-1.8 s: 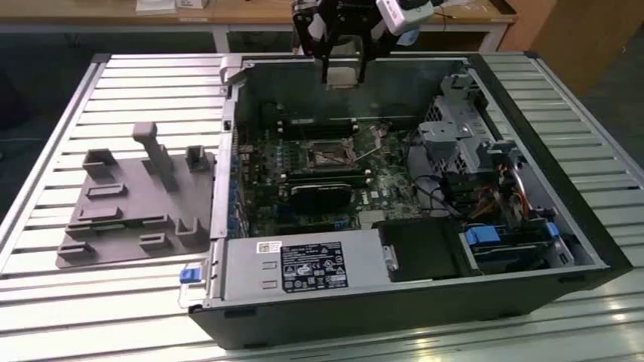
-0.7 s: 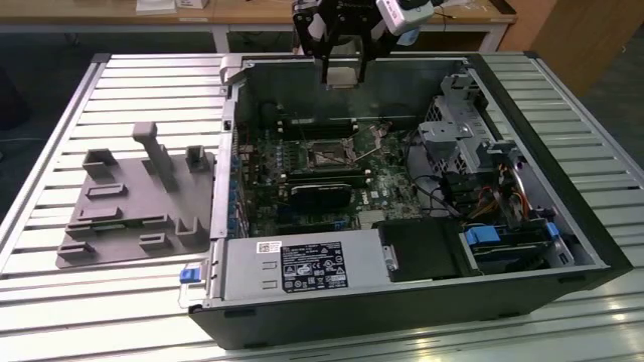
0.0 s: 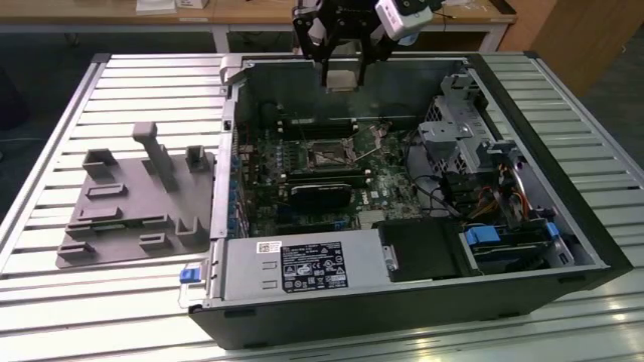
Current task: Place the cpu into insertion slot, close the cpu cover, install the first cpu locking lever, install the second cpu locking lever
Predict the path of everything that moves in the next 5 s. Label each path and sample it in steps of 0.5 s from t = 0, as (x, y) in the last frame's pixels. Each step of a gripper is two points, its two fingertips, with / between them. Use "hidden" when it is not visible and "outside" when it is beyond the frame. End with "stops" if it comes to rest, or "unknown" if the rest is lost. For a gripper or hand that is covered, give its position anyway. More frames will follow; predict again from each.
silver square CPU: (341, 80) (340, 85) (340, 90) (339, 95) (339, 99) (338, 104) (338, 108) (338, 110) (338, 112) stops
gripper: (355, 93)/(326, 93) (355, 96)/(326, 97) (354, 101)/(325, 101) (353, 105)/(325, 105) (353, 109)/(325, 110) (352, 114)/(325, 114) (351, 118)/(324, 118) (351, 120)/(324, 120) (352, 123)/(325, 121) stops

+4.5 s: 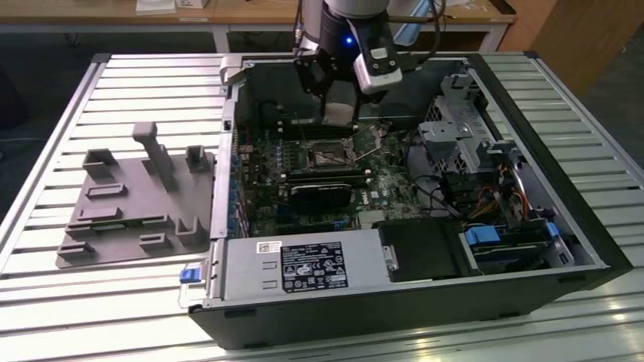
gripper: (353, 125)/(326, 121) (353, 126)/(327, 121) (354, 128)/(328, 120) (354, 129)/(329, 120) (355, 131)/(331, 120) (355, 132)/(332, 121) (355, 134)/(334, 121) (355, 136)/(335, 122) (354, 138)/(336, 123) (354, 141)/(338, 125) (353, 143)/(339, 126)

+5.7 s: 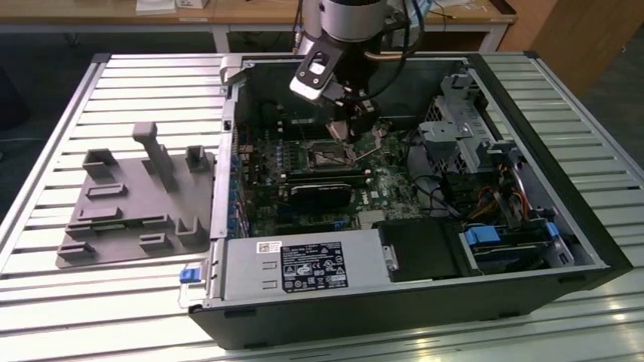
silver square CPU: (342, 129) (342, 131) (342, 132) (342, 134) (341, 136) (339, 138) (337, 140) (336, 142) (334, 144) stops
gripper: (352, 147)/(341, 129) (351, 150)/(342, 131) (350, 152)/(344, 133) (349, 154)/(344, 135) (345, 156)/(340, 137) (342, 159)/(338, 140) (341, 161)/(336, 142) (339, 159)/(335, 141) (337, 160)/(333, 142) stops

